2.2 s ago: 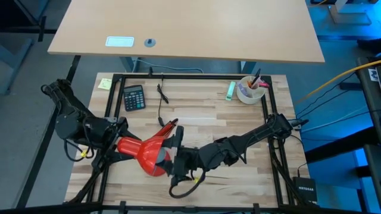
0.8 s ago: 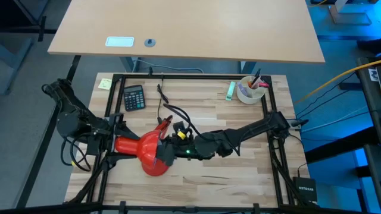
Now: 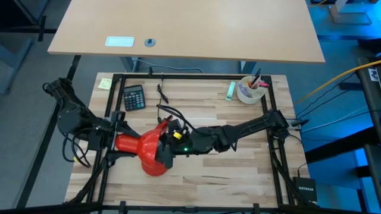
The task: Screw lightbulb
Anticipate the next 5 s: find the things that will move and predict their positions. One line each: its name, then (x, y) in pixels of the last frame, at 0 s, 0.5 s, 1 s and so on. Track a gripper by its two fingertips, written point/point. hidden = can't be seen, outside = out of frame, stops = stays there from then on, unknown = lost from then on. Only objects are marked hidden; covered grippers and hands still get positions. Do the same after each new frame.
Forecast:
robot's left gripper: (139, 137)/(137, 153) (137, 134)/(134, 151) (137, 132)/(134, 149) (136, 131)/(131, 148) (137, 132)/(131, 148) (138, 129)/(131, 146) (140, 131)/(131, 150) (143, 131)/(136, 149) (142, 131)/(137, 146) stops
robot's right gripper: (141, 150)/(145, 141) (144, 145)/(149, 135) (159, 147)/(164, 133) (172, 155)/(174, 134) (181, 155)/(179, 138) (182, 154)/(179, 139) (182, 153)/(179, 138) (181, 153)/(178, 137) (179, 152)/(176, 136) (185, 146)/(182, 133) (203, 142)/(201, 128)

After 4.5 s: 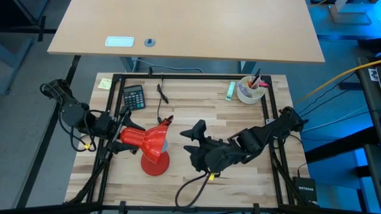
robot's right gripper: (185, 146)/(182, 133) (203, 142)/(201, 128) (185, 154)/(187, 141) (175, 150)/(178, 138) (168, 150)/(168, 145) (164, 147)/(164, 147) (160, 145)/(161, 145) (152, 144)/(152, 144) (155, 146)/(156, 144) (155, 144)/(156, 142) (155, 146)/(156, 139)

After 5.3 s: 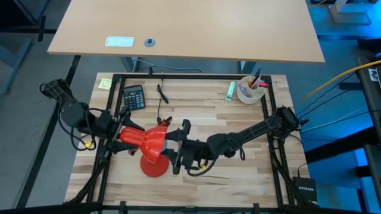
red desk lamp: (148, 146) (147, 147) (147, 148) (147, 148) (148, 148) (147, 147) (146, 151) (143, 156) (143, 156) (144, 155) (145, 153)
white light bulb: (157, 143) (157, 145) (157, 146) (156, 146) hidden (157, 144) (155, 151) (151, 160) (150, 160) (151, 157) (153, 154)
robot's left gripper: (143, 132)/(138, 146) (146, 134)/(141, 149) (146, 134)/(141, 149) (146, 135)/(141, 150) (145, 134)/(140, 149) (142, 133)/(137, 148) (141, 137)/(134, 152) (134, 146)/(124, 160) (136, 143)/(125, 157) stops
robot's right gripper: (154, 147)/(156, 136) (153, 150)/(155, 138) (152, 146)/(153, 142) (151, 149)/(154, 140) (155, 159)/(156, 143) (173, 158)/(176, 139) (199, 154)/(197, 134) (198, 168)/(191, 150) (198, 167)/(192, 149) (171, 164)/(172, 144) (156, 160)/(157, 150)

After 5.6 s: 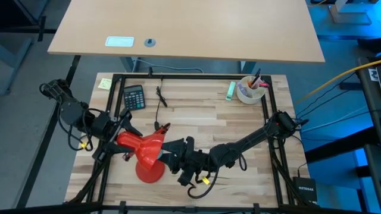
robot's right gripper: (154, 155)/(158, 146) (153, 152)/(154, 146) (152, 153)/(153, 145) (151, 157)/(153, 144) (153, 153)/(157, 138) (155, 160)/(158, 150) (153, 157)/(154, 154) (151, 156)/(153, 148) (150, 156)/(154, 140) (152, 158)/(157, 139) (154, 150)/(156, 143)

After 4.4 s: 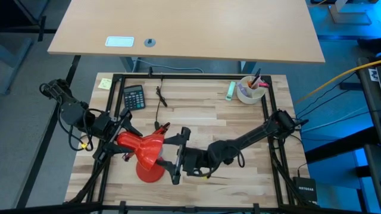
robot's right gripper: (152, 159)/(156, 140) (155, 153)/(157, 143) (152, 152)/(153, 147) (152, 154)/(153, 145) (149, 155)/(150, 142) (160, 159)/(161, 141) (171, 160)/(172, 137) (170, 155)/(173, 130) (177, 156)/(180, 136) (177, 147)/(181, 134) (173, 153)/(176, 140)

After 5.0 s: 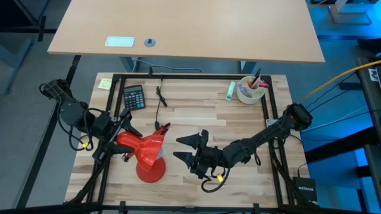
robot's left gripper: (142, 137)/(134, 151) (142, 137)/(134, 151) (142, 137)/(134, 151) (146, 138)/(139, 152) (148, 134)/(142, 148) stops
robot's right gripper: (173, 153)/(176, 140) (171, 163)/(175, 151) (174, 167)/(171, 157) (170, 156)/(176, 141) (161, 157)/(166, 145) (159, 151)/(163, 144) (156, 150)/(159, 147) (156, 152)/(159, 151) (153, 154)/(154, 152) (154, 150)/(156, 148) (154, 151)/(155, 148)

